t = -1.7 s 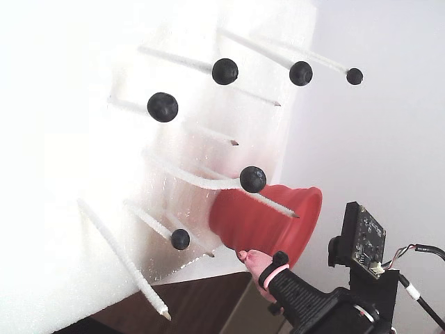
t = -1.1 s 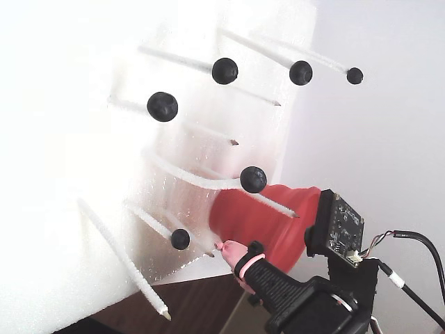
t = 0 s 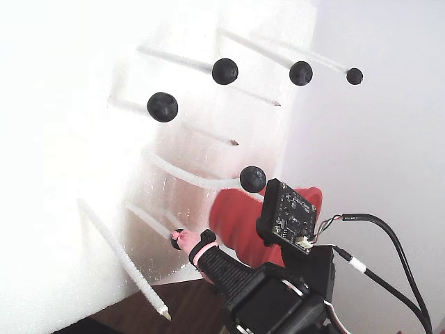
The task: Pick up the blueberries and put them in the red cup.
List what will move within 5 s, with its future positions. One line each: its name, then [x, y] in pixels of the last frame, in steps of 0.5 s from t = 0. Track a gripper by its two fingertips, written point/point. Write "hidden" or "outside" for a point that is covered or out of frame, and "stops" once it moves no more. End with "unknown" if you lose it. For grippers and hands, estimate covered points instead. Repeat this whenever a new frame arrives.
pink-tipped black gripper: [177, 237]/[195, 257] [167, 235]/[186, 255] [156, 234]/[176, 254] [160, 225]/[178, 245] [161, 223]/[176, 242] [161, 226]/[171, 239] [174, 224]/[185, 239] [194, 226]/[205, 243] [213, 241]/[223, 257] [233, 256]/[243, 272] [260, 260]/[268, 276]

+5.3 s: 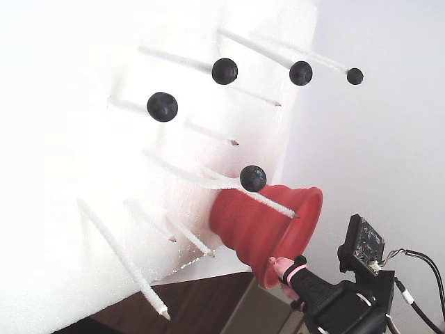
pink-tipped black gripper: [275, 262]/[282, 278] [305, 258]/[308, 275] [314, 254]/[317, 274] [319, 250]/[322, 271] [321, 246]/[323, 268] [320, 238]/[322, 260] [314, 225]/[317, 247] [311, 218]/[315, 240] [312, 216]/[316, 238] [311, 227]/[317, 247] [306, 239]/[314, 256]

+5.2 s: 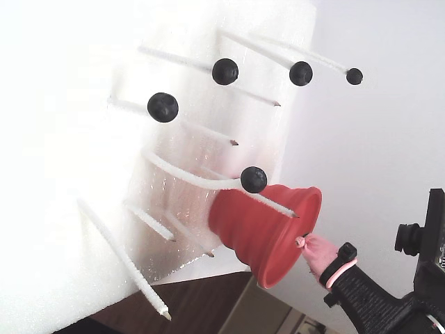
pink-tipped black gripper: [303, 242]/[312, 260] [284, 243]/[298, 260] [264, 233]/[285, 251] [238, 219]/[265, 233] [230, 195]/[262, 204] [224, 183]/[258, 189] [222, 171]/[257, 177] [229, 157]/[262, 164] [225, 160]/[258, 166] [219, 167]/[249, 173] [231, 169]/[254, 174]

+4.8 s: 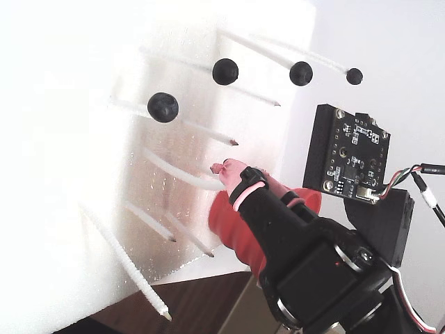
pink-tipped black gripper: [222, 168]/[246, 173] [245, 170]/[266, 176] [269, 186]/[287, 193] [289, 201]/[304, 211] [303, 216]/[315, 229] [314, 230]/[323, 244] [324, 245]/[332, 260] [322, 258]/[328, 274] [323, 258]/[328, 275] [326, 252]/[331, 270] [327, 248]/[332, 268]

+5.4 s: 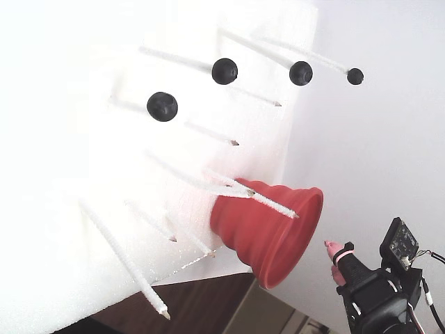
pink-tipped black gripper: [328, 244]/[332, 267] [327, 226]/[332, 248] [343, 208]/[347, 232] [340, 203]/[344, 227] [337, 199]/[341, 223] [331, 190]/[336, 214] [321, 175]/[328, 200] [310, 153]/[319, 179] [299, 128]/[310, 155] [292, 102]/[306, 128] [288, 78]/[307, 101]

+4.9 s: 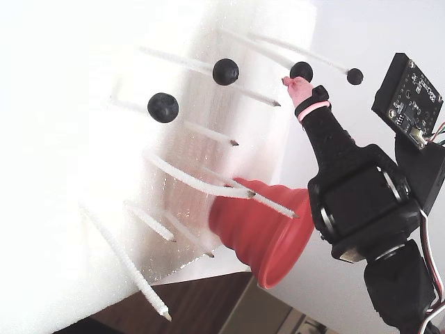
pink-tipped black gripper: [289, 81]/[306, 105] [287, 64]/[311, 85] [283, 56]/[309, 76] [282, 52]/[307, 72] [281, 56]/[304, 74] [284, 58]/[303, 74] [292, 64]/[311, 80] [304, 82]/[320, 102] [314, 109]/[325, 131] [324, 139]/[332, 162] [332, 157]/[339, 181]

